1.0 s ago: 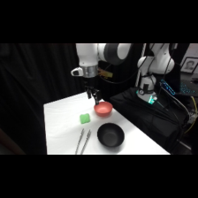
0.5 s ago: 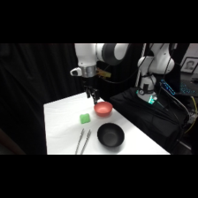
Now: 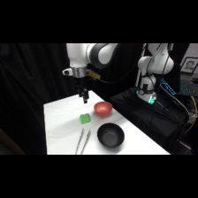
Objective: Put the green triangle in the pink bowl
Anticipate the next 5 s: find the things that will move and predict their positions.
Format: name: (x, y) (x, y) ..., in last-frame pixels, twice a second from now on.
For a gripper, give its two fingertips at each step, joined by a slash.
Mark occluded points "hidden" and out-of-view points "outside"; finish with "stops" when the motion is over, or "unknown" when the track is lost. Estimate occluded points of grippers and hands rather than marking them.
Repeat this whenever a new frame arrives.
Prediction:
green block: (85, 118) (85, 118) (85, 118) (85, 118) (85, 118) (85, 118) (84, 118) (84, 117) (83, 114) (85, 107) (89, 101)
gripper: (81, 96)/(86, 102) (79, 102)/(82, 109) (80, 107)/(83, 113) (81, 110)/(84, 117) (83, 112)/(85, 119) (84, 114)/(86, 120) (84, 116)/(85, 119) (84, 117)/(85, 118) (82, 113)/(83, 114) (84, 105)/(85, 106) (89, 100)/(89, 101)

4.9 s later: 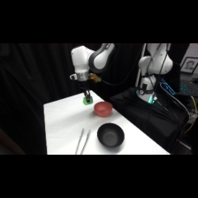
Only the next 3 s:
green block: (88, 101) (93, 101) (98, 101) (102, 102) (102, 105) (103, 109) (103, 110)
gripper: (88, 101)/(88, 102) (94, 99)/(95, 100) (99, 100)/(99, 101) (101, 102)/(102, 103) (102, 106)/(103, 106) (102, 108)/(104, 110) (101, 106)/(104, 111)

